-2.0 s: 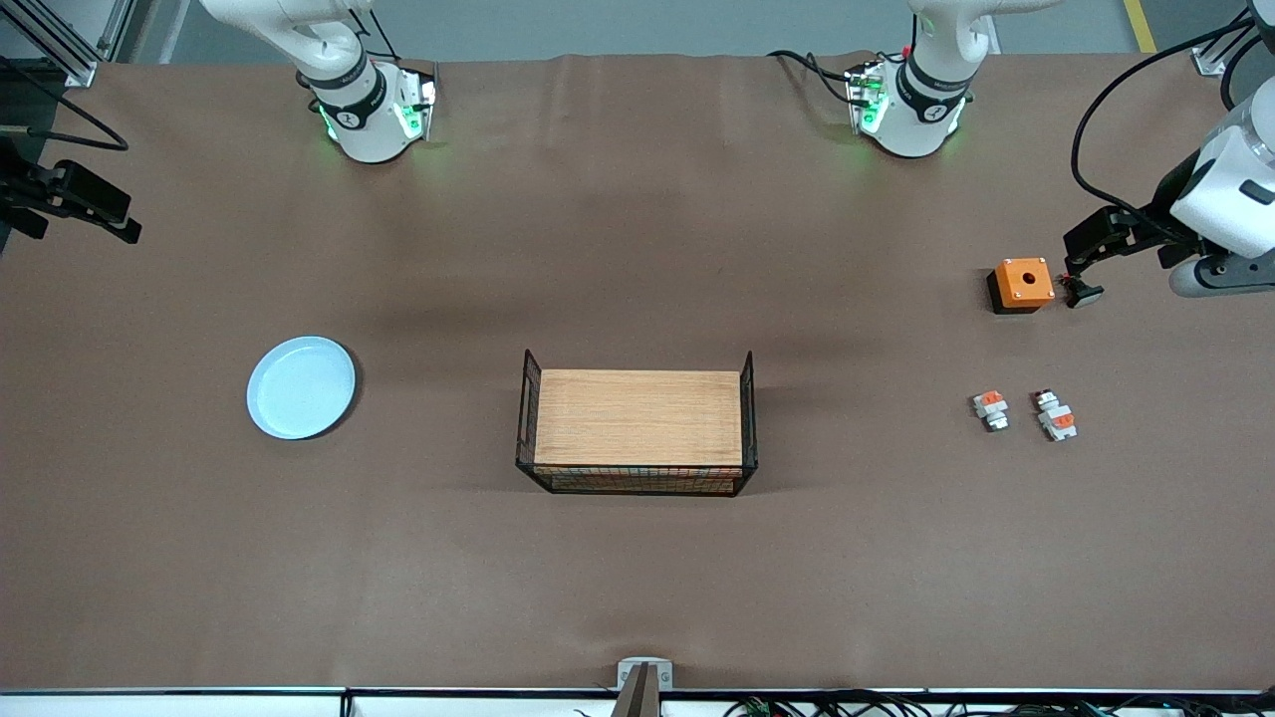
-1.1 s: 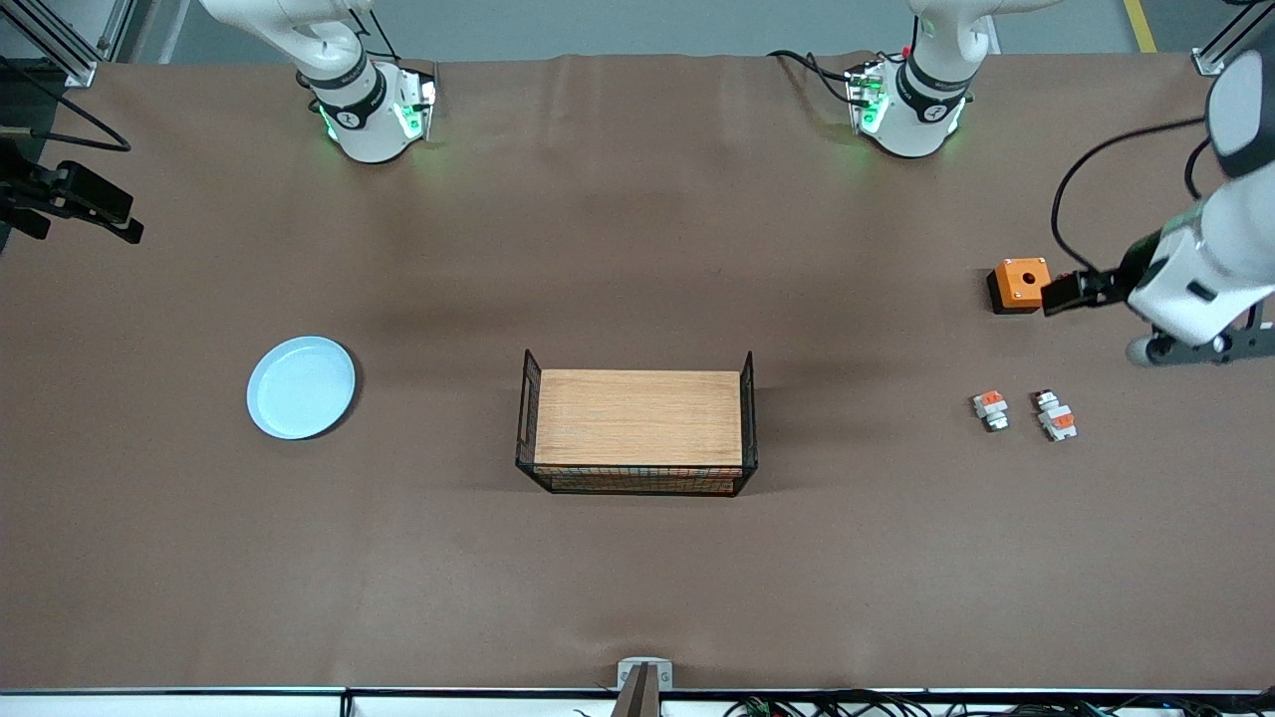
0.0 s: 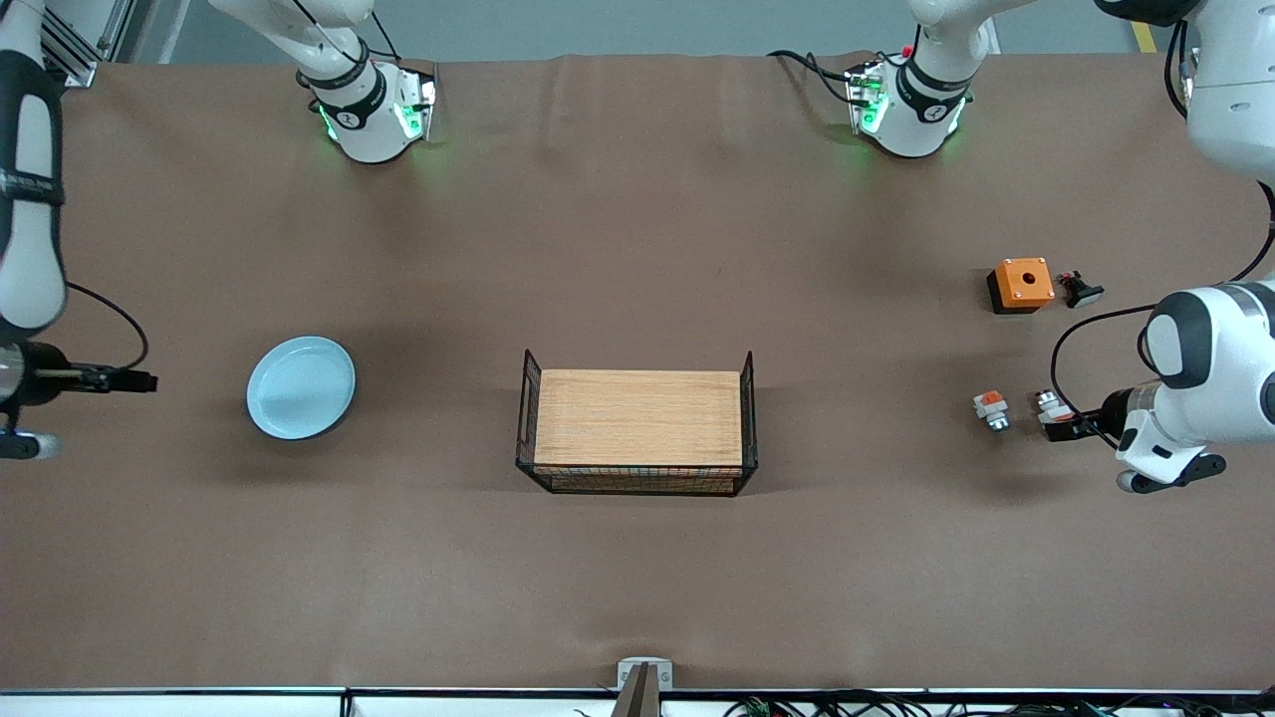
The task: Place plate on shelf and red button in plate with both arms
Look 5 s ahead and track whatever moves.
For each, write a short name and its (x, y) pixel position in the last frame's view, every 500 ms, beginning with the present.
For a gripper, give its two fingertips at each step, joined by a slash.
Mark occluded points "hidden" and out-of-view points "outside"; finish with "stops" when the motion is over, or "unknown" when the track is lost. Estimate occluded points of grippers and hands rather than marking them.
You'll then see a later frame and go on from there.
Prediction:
light blue plate: (301, 386) (301, 386) (301, 386) (301, 386) (303, 387) (305, 388) (307, 382) (308, 353) (309, 325) (416, 276) (544, 268)
red button with white body: (1056, 416) (1056, 416) (1056, 416) (1056, 416) (1055, 414) (1054, 411) (1055, 409) (1059, 414) (1064, 418) (1072, 413) (1082, 408)
robot's left gripper: (1050, 431)/(1097, 417) (1036, 433)/(1077, 421) (1040, 430)/(1077, 418) (1041, 429)/(1077, 417) (1039, 422)/(1075, 411) (1038, 416)/(1069, 406) (1043, 412)/(1064, 405) (1054, 423)/(1077, 418) (1047, 422)/(1072, 417) (1052, 413)/(1078, 407) (1066, 412)/(1093, 406)
robot's right gripper: (88, 380)/(151, 384) (164, 397)/(220, 399) (199, 394)/(252, 396) (213, 389)/(258, 391) (226, 391)/(261, 393) (247, 388)/(263, 390) (258, 379)/(259, 379) (237, 367)/(238, 367) (237, 310)/(239, 311) (360, 236)/(362, 237) (504, 208)/(506, 209)

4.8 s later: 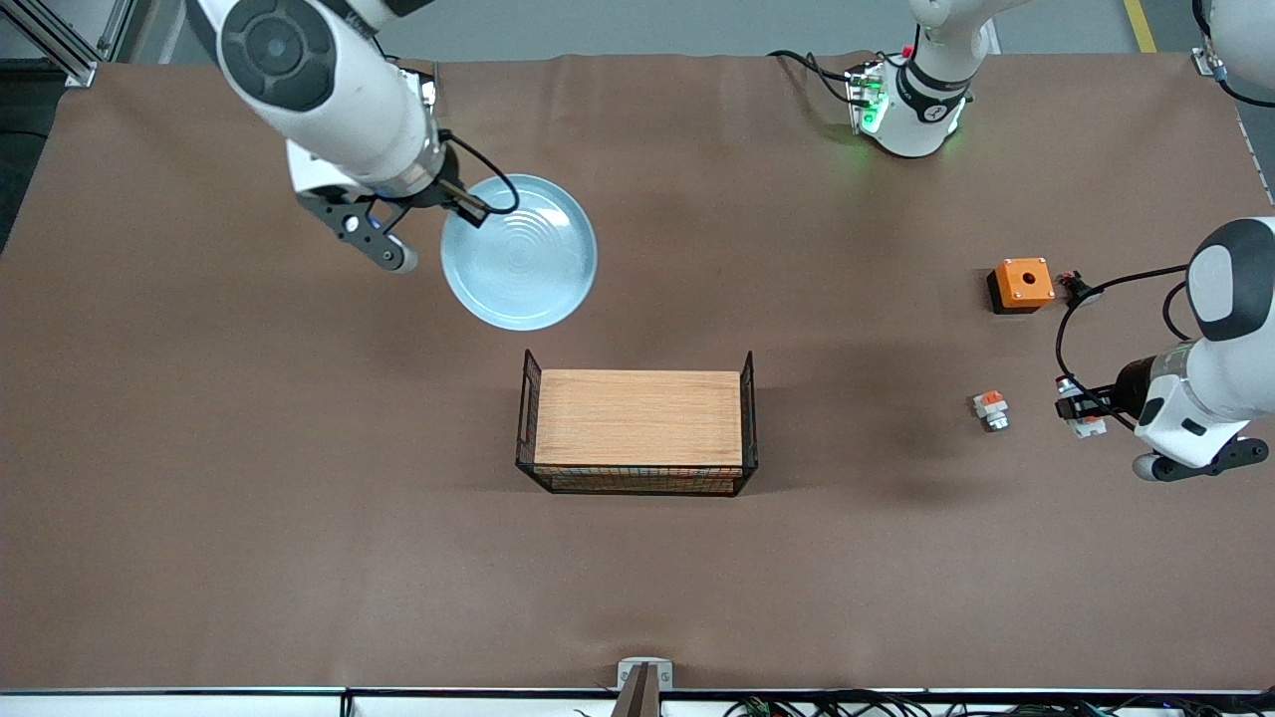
light blue plate: (518, 251) (581, 293) (628, 337) (630, 377) (622, 400) stops
red button with white body: (1080, 408) (1085, 408) (1086, 408) (1080, 409) (1072, 409) (1062, 403) (1041, 389) (964, 366) (816, 337) (684, 345) (643, 373)
robot's left gripper: (1061, 410)/(1088, 404) (1069, 410)/(1096, 404) (1068, 410)/(1094, 404) (1064, 411)/(1090, 405) (1055, 411)/(1082, 406) (1036, 410)/(1063, 405) (1027, 390)/(1055, 384) (943, 370)/(969, 360) (815, 338)/(839, 323) (649, 346)/(667, 327) (627, 388)/(643, 370)
robot's right gripper: (462, 205)/(464, 206) (569, 224)/(570, 226) (607, 276)/(607, 277) (616, 318)/(616, 320) (607, 338)/(608, 344) (605, 333)/(610, 356) (550, 251)/(571, 313) (396, 180)/(442, 236) (273, 164)/(333, 202) (176, 190)/(243, 215) (119, 209)/(191, 227)

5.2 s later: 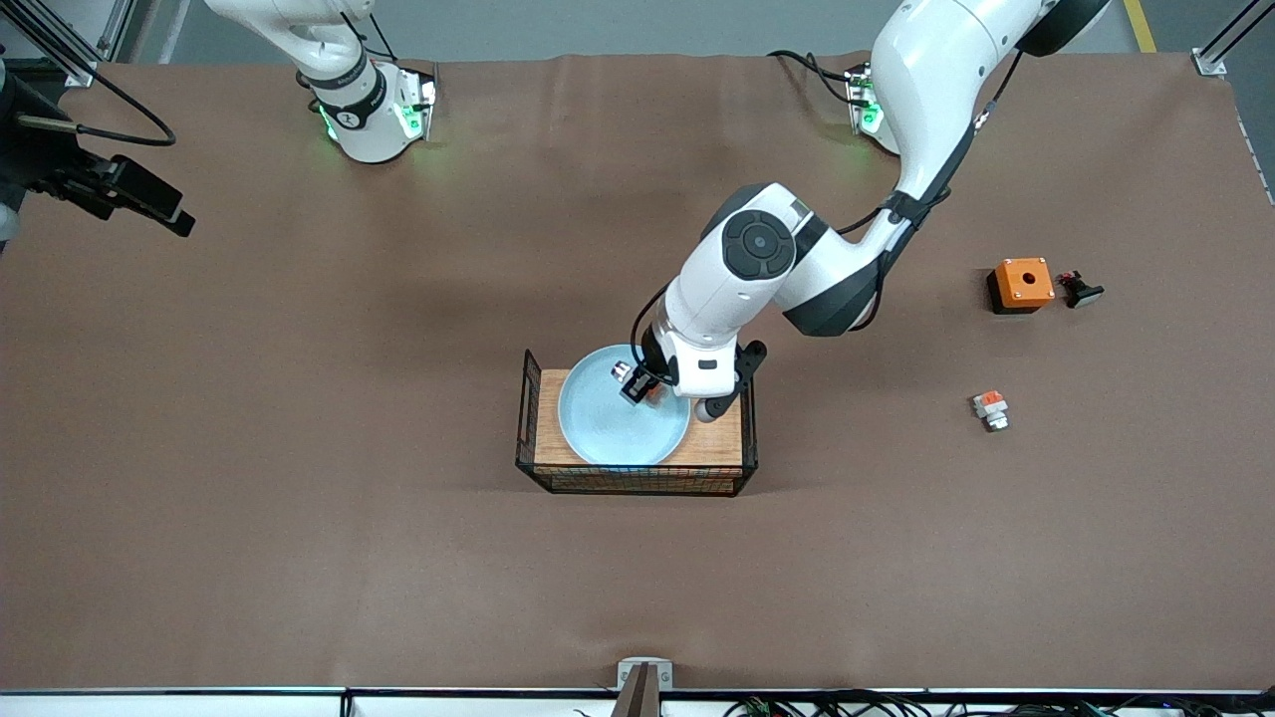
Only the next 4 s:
robot's left gripper: (629, 395)/(645, 375) (658, 428)/(692, 381) (809, 407)/(855, 360) (1001, 351)/(1067, 315) (1091, 286)/(1173, 264) (1111, 257)/(1200, 242) (1071, 233)/(1158, 224) (1060, 230)/(1145, 225) unknown
robot's right gripper: (115, 213)/(188, 228) (84, 222)/(166, 227) (49, 225)/(135, 227) (30, 225)/(118, 225) (15, 225)/(104, 227) (23, 238)/(110, 239) (23, 260)/(111, 260) (19, 260)/(108, 261) unknown

